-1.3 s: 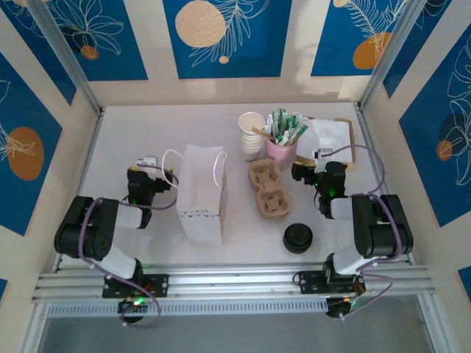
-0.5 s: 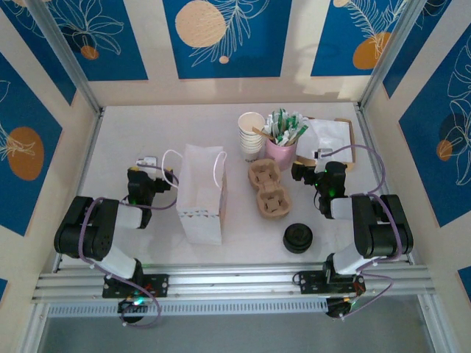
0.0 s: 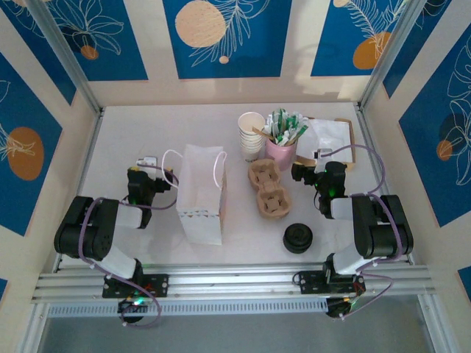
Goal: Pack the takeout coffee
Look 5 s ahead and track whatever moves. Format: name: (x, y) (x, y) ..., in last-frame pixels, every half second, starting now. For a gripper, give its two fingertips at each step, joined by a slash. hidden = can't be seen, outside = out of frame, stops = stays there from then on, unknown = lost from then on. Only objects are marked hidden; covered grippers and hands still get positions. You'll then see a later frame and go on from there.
robot's left gripper: (140, 167)/(166, 168) (123, 161)/(149, 152) (131, 147)/(152, 134) (137, 169)/(157, 160) stops
robot's right gripper: (297, 163)/(321, 162) (315, 155)/(340, 163) (324, 141)/(344, 150) (261, 138)/(269, 139) (233, 143)/(236, 143) (255, 124)/(258, 125) (265, 120)/(269, 122) (252, 127)/(258, 129) (259, 125)/(267, 129) stops

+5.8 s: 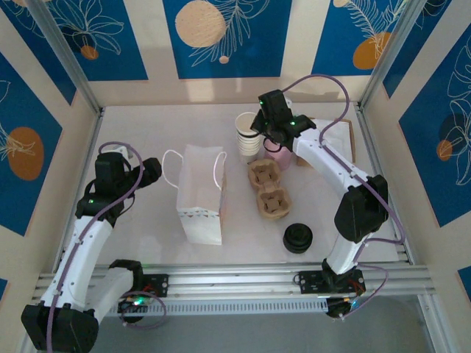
dark paper coffee cup: (249, 129) (250, 122) (247, 116) (246, 122) (249, 157) (246, 194) (231, 205) (228, 202) (231, 204) (233, 208) (235, 212)
white paper bag: (201, 193) (201, 193) (201, 193) (201, 193) (201, 193) (199, 193) (196, 193) (192, 191) stops
robot's left gripper: (136, 172)/(156, 163) (136, 172)/(156, 163) (136, 172)/(155, 163) (135, 172)/(155, 163) (132, 172)/(152, 163) (129, 177)/(152, 167) (121, 185)/(148, 174) (110, 188)/(138, 176) (116, 194)/(143, 183) (121, 199)/(148, 189) (124, 200)/(150, 190)
robot's right gripper: (263, 123)/(263, 123) (264, 118)/(265, 118) (264, 109)/(264, 109) (265, 106)/(266, 106) (269, 153)/(269, 153) (262, 194)/(263, 194) (246, 195)/(246, 195) (239, 192)/(240, 192) (249, 197)/(250, 197) (252, 205)/(253, 205) (250, 205)/(250, 206)

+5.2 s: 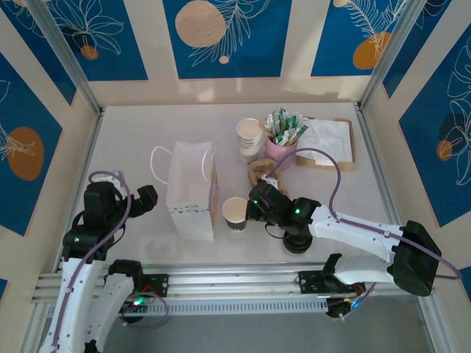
robot's right gripper: (250, 206)/(251, 206) (251, 206)/(257, 207) (250, 199)/(261, 200) (265, 197)/(281, 198) (288, 202)/(306, 206) (296, 213)/(319, 221) (291, 224)/(316, 231) (288, 231)/(314, 236) stops

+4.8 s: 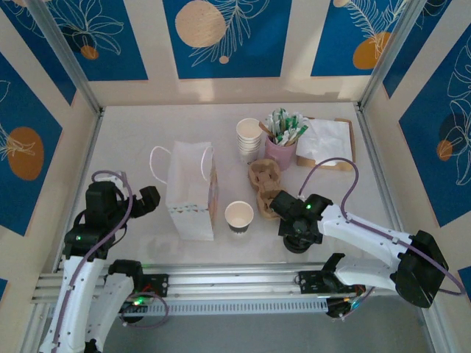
black plastic lid: (298, 235) (298, 235) (298, 231) (297, 226) (288, 213) (272, 201) (247, 203) (239, 210) (238, 212) (236, 214) (235, 215)
robot's right gripper: (288, 230)/(312, 234) (289, 230)/(311, 234) (290, 227)/(311, 231) (289, 221)/(310, 225) (281, 208)/(302, 210) (263, 197)/(283, 195) (239, 201)/(259, 197) (233, 210)/(252, 205) (232, 214)/(251, 207) (231, 215)/(250, 208) (229, 217)/(247, 211)

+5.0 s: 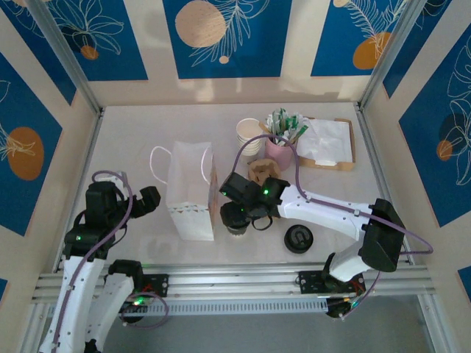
dark paper coffee cup: (236, 220) (236, 221) (235, 221) (237, 222) (249, 220) (283, 190) (314, 179) (322, 193) (319, 196) stops
black plastic lid: (235, 215) (235, 216) (235, 217) (237, 217) (249, 215) (284, 186) (316, 175) (325, 188) (322, 191) stops
brown cardboard cup carrier: (269, 188) (269, 188) (269, 188) (269, 188) (269, 188) (276, 185) stops
robot's right gripper: (229, 217)/(247, 211) (227, 218)/(246, 212) (230, 218)/(248, 214) (230, 217)/(248, 215) (243, 214)/(261, 212) (281, 182)/(300, 184) (310, 171)/(329, 176) (320, 183)/(338, 191) (317, 183)/(335, 193) stops

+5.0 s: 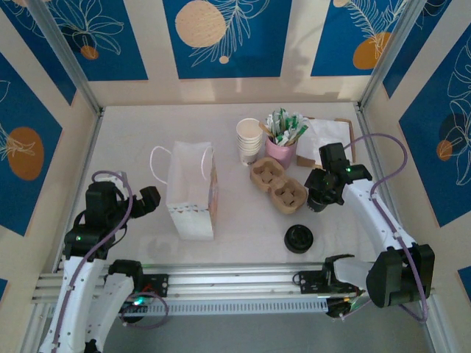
robot's right gripper: (314, 184)/(334, 194) (313, 182)/(335, 192) (310, 175)/(333, 183) (281, 169)/(297, 165) (276, 178)/(288, 175) (275, 179)/(285, 176) (271, 182)/(282, 178) (270, 184)/(281, 180) (270, 185)/(280, 181) stops

